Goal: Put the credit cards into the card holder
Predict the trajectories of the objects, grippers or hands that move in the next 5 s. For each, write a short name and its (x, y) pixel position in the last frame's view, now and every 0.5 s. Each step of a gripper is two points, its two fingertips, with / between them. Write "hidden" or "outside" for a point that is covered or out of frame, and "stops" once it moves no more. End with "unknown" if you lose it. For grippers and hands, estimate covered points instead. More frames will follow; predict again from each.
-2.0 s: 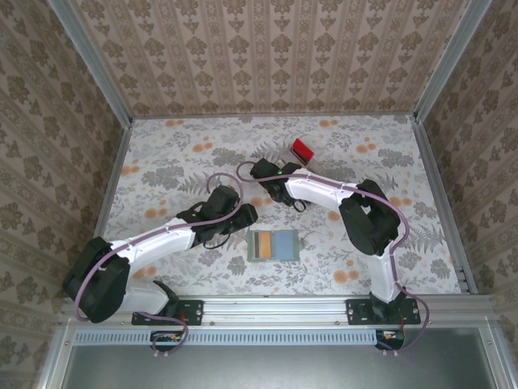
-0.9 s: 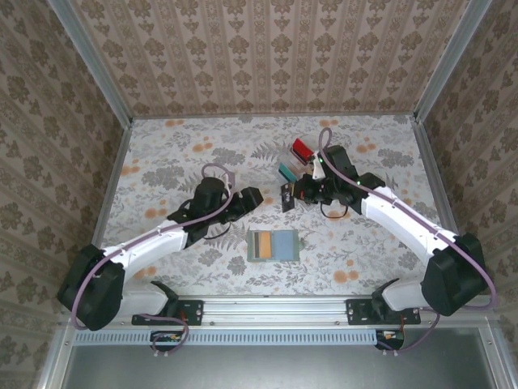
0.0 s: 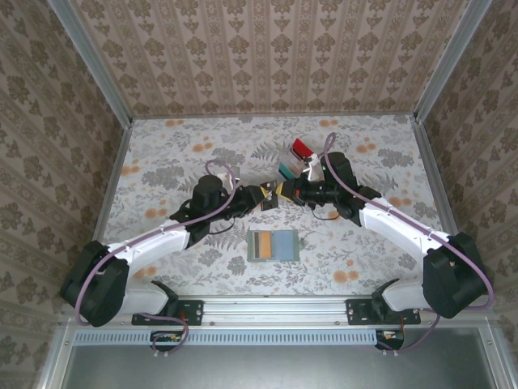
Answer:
black credit card: (270, 195) (268, 220) (268, 235) (269, 243) (278, 243) stops
robot's left gripper: (264, 197)/(267, 194) (260, 214)/(260, 214) (264, 234)/(264, 234) (265, 240)/(265, 240) (273, 241)/(274, 241) (276, 243)/(283, 241) (275, 245)/(287, 244) (249, 237)/(268, 234) (241, 244)/(259, 239) (247, 242)/(261, 237) (260, 234)/(272, 229)
robot's right gripper: (278, 192)/(278, 192) (280, 214)/(283, 216) (294, 241)/(298, 242) stops

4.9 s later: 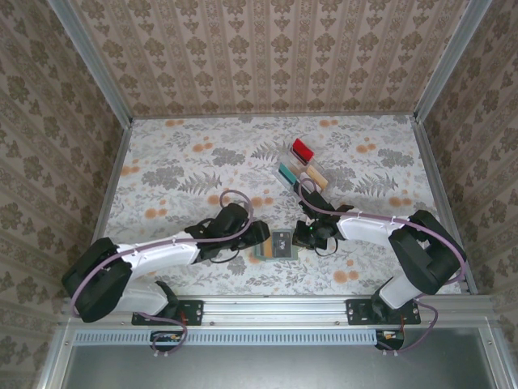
green card holder: (276, 245) (280, 244) (284, 244) stops
robot's left gripper: (255, 237)/(267, 232) (276, 237)/(288, 233) (277, 238)/(288, 234) (277, 238)/(288, 234) (277, 237)/(289, 233) (265, 232)/(277, 230) (263, 239)/(273, 238) (268, 241)/(278, 240) (271, 242)/(280, 241) stops
robot's right gripper: (295, 244)/(298, 245) (296, 242)/(299, 243) (310, 231)/(319, 233) (309, 238)/(315, 240) (311, 240)/(312, 241) (311, 241)/(311, 241) (311, 241)/(311, 241) (311, 241)/(311, 241) (302, 237)/(302, 237) (293, 239)/(293, 239) (292, 240)/(292, 240)

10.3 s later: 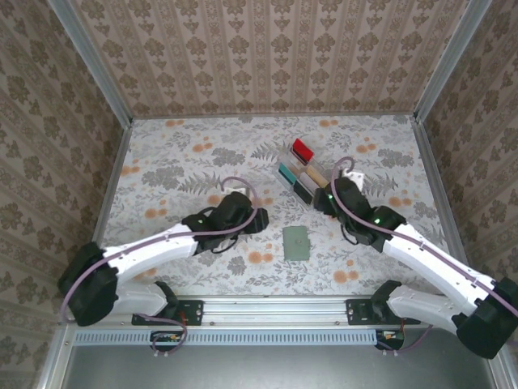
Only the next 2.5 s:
robot's left gripper: (247, 218)/(263, 216) (154, 200)/(183, 188) (138, 206)/(168, 198) (149, 192)/(178, 188) stops
robot's right gripper: (322, 194)/(346, 198) (366, 187)/(391, 192) (351, 184)/(377, 186) (349, 181)/(377, 183) stops

